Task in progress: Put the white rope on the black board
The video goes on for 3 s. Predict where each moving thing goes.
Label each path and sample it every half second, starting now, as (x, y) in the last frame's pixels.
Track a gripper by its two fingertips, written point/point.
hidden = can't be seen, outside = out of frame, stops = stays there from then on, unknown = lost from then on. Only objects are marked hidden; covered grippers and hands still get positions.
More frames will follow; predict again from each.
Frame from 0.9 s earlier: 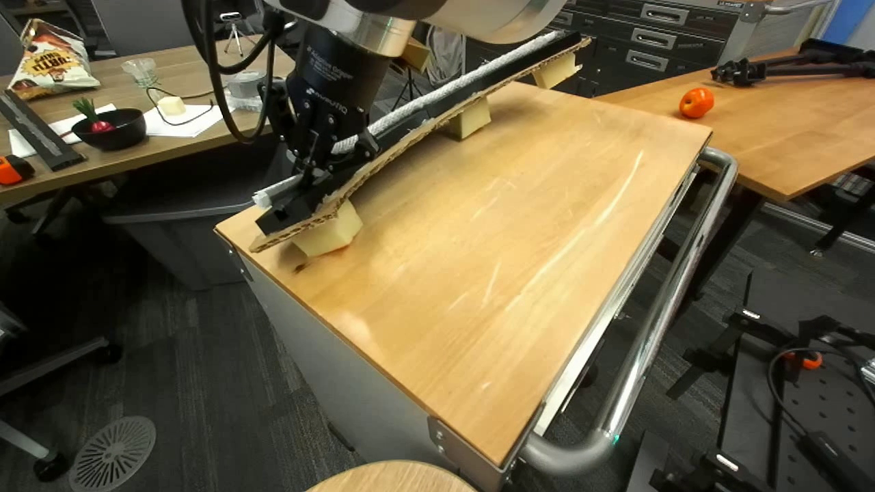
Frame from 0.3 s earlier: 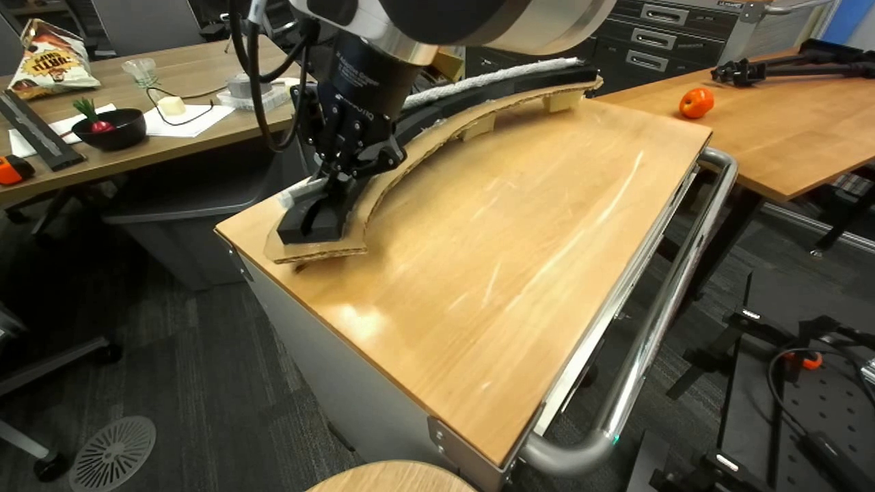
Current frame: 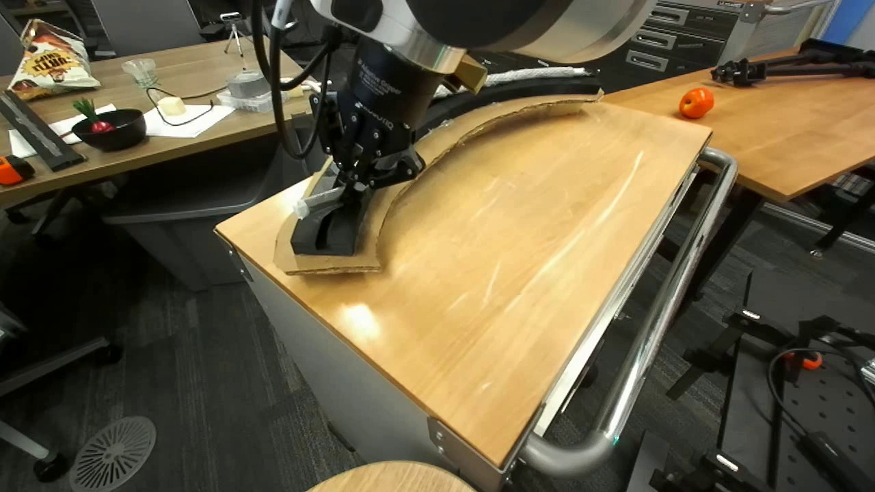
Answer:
white rope: (425, 104) (427, 105) (416, 108) (412, 110) stops
gripper: (339, 197)/(344, 201) (345, 203)/(351, 207) (330, 199)/(336, 204) (321, 204)/(334, 214) (341, 180)/(392, 213) (392, 110)/(440, 174) (475, 108)/(510, 170)

